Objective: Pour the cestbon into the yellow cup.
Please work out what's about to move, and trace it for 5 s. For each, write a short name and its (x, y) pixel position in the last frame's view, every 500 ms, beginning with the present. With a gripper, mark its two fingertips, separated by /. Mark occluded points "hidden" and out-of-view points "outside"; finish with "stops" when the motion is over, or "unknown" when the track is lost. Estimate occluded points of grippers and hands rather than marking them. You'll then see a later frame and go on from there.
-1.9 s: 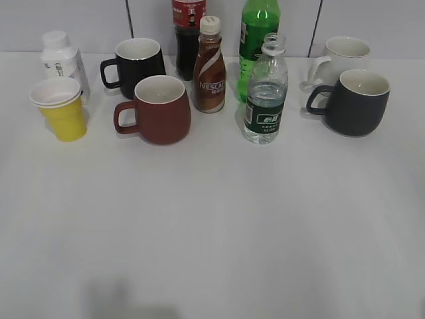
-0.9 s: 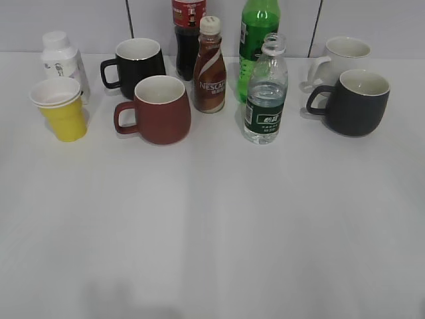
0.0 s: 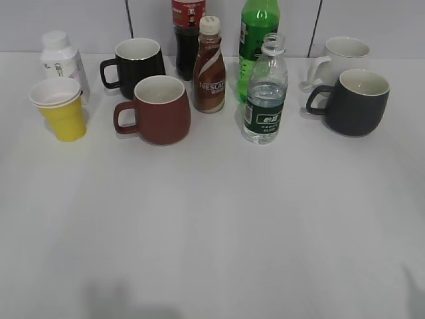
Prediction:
yellow paper cup: (60, 108) (60, 108) (60, 108) (60, 108) (60, 108) (60, 108) (60, 108) (60, 108) (59, 107) (54, 115) (62, 134)
robot's left gripper: outside outside outside outside/(5, 81) (0, 133)/(38, 136) (38, 145)/(70, 150) (47, 123)/(79, 129) (55, 110)/(86, 117) (63, 108)/(87, 114) (64, 119)/(84, 125) (74, 131)/(93, 144)
robot's right gripper: outside outside outside (354, 58)/(389, 50) (303, 97)/(331, 88) (299, 97)/(327, 87) (299, 97)/(327, 87) (298, 97)/(326, 87) (298, 97)/(326, 87) (293, 101)/(320, 90) (261, 122)/(294, 106)

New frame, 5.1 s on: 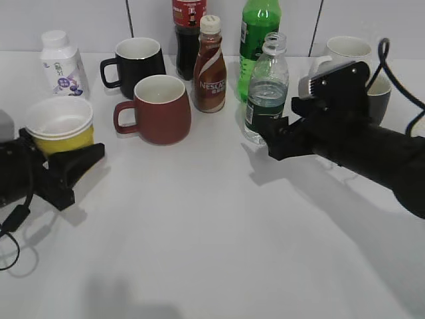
yellow paper cup: (64, 137) (96, 138) (128, 140) (159, 141) (181, 141) (199, 146) (201, 154) (202, 154) (203, 154) (203, 157) (206, 162)
clear Cestbon water bottle: (266, 92) (265, 91) (264, 89) (263, 87) (257, 79) (249, 74) (246, 79) (245, 82) (244, 87) stops
robot's left gripper: (80, 134)/(98, 148) (103, 147)/(118, 162) (154, 133)/(169, 152) (178, 140)/(192, 158) (189, 134)/(203, 151) (208, 150)/(221, 168) (210, 153)/(223, 171) (212, 156)/(225, 174) (213, 158)/(226, 176) (213, 159)/(226, 178) (216, 165)/(228, 185)
robot's right gripper: (257, 121)/(291, 106) (244, 108)/(277, 94) (240, 108)/(264, 98) (240, 108)/(262, 97) (234, 85)/(254, 62) (237, 90)/(250, 60) (240, 91)/(246, 59) (240, 91)/(244, 60) stops

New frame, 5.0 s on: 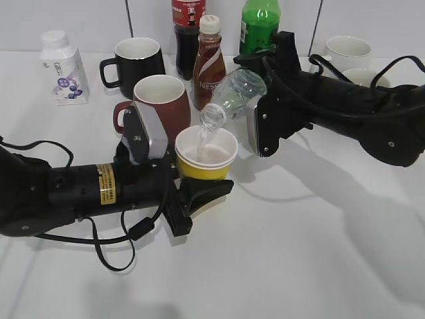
yellow paper cup: (206, 162) (207, 165) (207, 165) (207, 165) (207, 165) (207, 165) (206, 161) (204, 155) (202, 148) (151, 117) (91, 88)
clear Cestbon water bottle: (243, 89) (243, 90) (243, 90) (243, 90) (243, 89) (243, 89) (245, 85) (247, 78) (249, 72) (258, 54) (267, 54)
robot's left gripper: (216, 165)/(228, 185) (218, 167)/(229, 188) (218, 167)/(229, 188) (218, 167)/(229, 188) (217, 167)/(228, 188) (217, 168)/(228, 188) (217, 168)/(228, 188) (217, 166)/(228, 186) (216, 156)/(228, 175) (170, 119)/(184, 136) (106, 89)/(124, 100)
robot's right gripper: (243, 90)/(240, 60) (243, 89)/(240, 60) (243, 89)/(240, 60) (243, 89)/(240, 60) (243, 88)/(240, 59) (244, 87)/(240, 59) (244, 87)/(239, 59) (242, 89)/(241, 58) (235, 89)/(247, 59) (233, 77)/(256, 60) (243, 72)/(268, 62)

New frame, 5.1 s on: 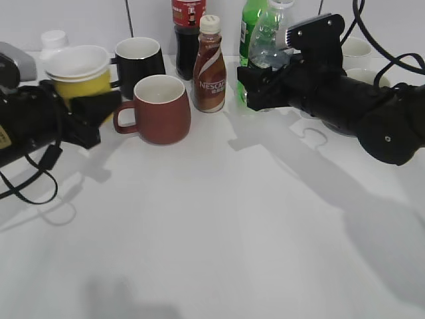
yellow paper cup: (82, 84) (59, 85) (64, 92) (69, 99) (73, 104) stops
clear Cestbon water bottle: (269, 54) (269, 54) (269, 54) (269, 54) (270, 55) (272, 58) (268, 85) (265, 87) stops
robot's left gripper: (97, 87)/(115, 96) (69, 89)/(90, 94) (81, 102)/(100, 106) (76, 105)/(101, 110) (74, 112)/(104, 118) (56, 121)/(88, 127) (31, 138)/(67, 144) (28, 131)/(63, 136) outside/(21, 123) outside outside
robot's right gripper: (243, 72)/(268, 63) (244, 73)/(268, 63) (244, 73)/(268, 63) (244, 73)/(268, 63) (244, 73)/(268, 63) (247, 78)/(272, 69) (243, 103)/(266, 95) (246, 119)/(277, 108) (268, 134)/(299, 125) (332, 145)/(369, 137) (393, 209)/outside

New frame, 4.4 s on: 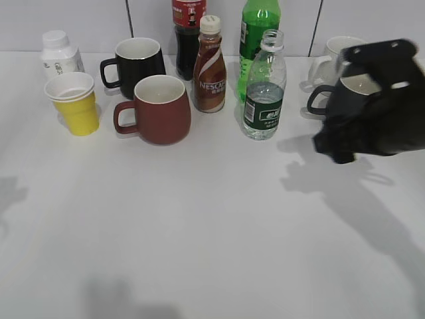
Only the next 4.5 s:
robot's right gripper: (320, 142)/(357, 134) (372, 200)/(410, 191) outside outside outside outside stops

